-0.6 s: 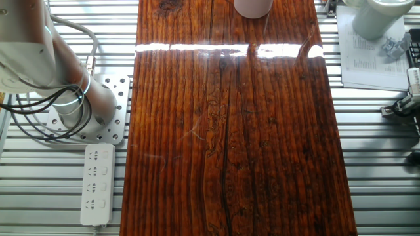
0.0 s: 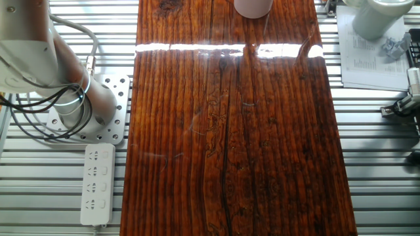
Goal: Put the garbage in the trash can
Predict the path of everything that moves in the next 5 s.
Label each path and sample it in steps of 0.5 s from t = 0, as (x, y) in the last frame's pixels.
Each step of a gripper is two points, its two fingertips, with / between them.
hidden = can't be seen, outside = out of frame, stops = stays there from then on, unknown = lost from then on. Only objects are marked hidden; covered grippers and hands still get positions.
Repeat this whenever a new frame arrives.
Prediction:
gripper: outside outside outside outside outside outside outside outside (262, 19)/(262, 19) (261, 35)/(261, 35) (261, 35)/(261, 35)

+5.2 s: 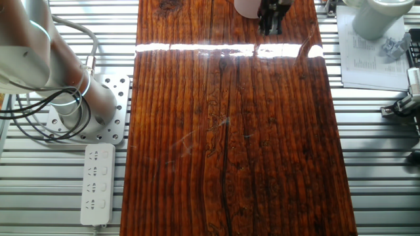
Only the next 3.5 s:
gripper: (260, 35)/(260, 35) (261, 51)/(261, 51) (263, 75)/(263, 75) (260, 88)/(260, 88) (255, 100)/(255, 100) (258, 98)/(258, 98) stops

